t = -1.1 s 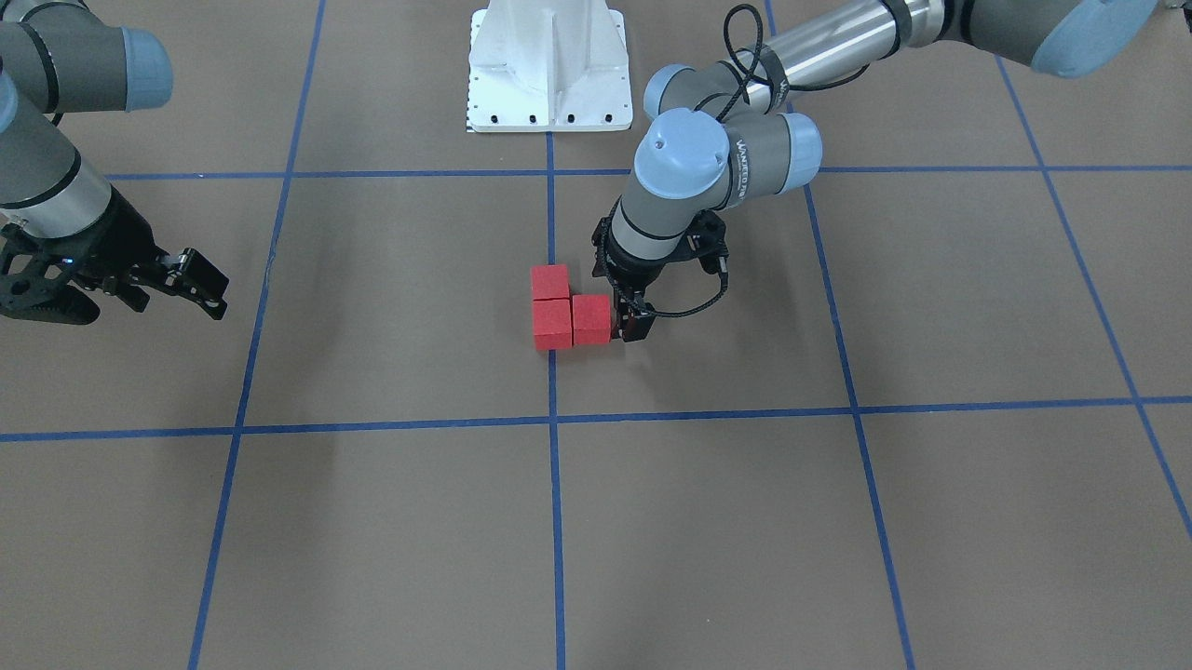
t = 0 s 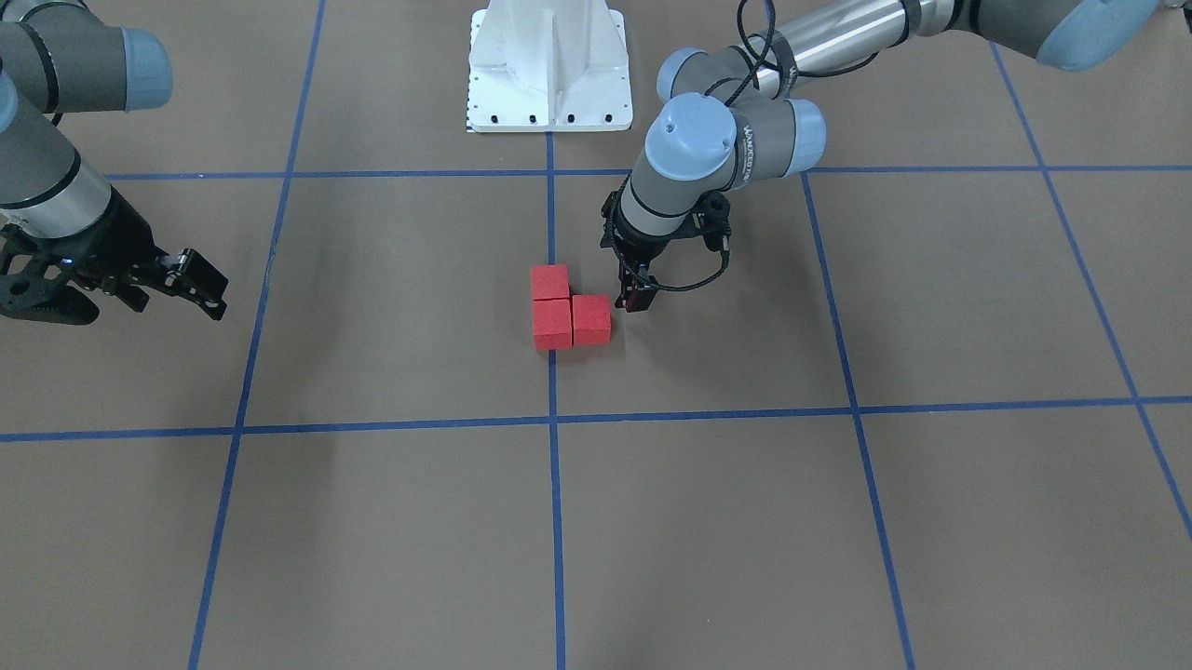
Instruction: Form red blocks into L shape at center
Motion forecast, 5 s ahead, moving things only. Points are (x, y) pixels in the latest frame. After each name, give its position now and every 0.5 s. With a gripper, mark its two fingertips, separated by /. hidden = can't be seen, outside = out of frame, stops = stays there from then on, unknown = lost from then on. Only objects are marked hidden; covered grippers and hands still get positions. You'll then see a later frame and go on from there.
robot's left gripper: (606, 251)/(619, 307) (601, 251)/(614, 306) (600, 251)/(612, 307) (601, 251)/(613, 307) (624, 246)/(628, 302) (745, 219)/(727, 264) (921, 223)/(879, 250) (1104, 246)/(1049, 255) outside/(1146, 244) outside outside
robot's right gripper: (219, 314)/(147, 307) (218, 315)/(146, 308) (218, 315)/(146, 308) (218, 315)/(146, 308) (217, 316)/(145, 309) (184, 322)/(109, 316) (96, 326)/(18, 325) outside outside outside outside

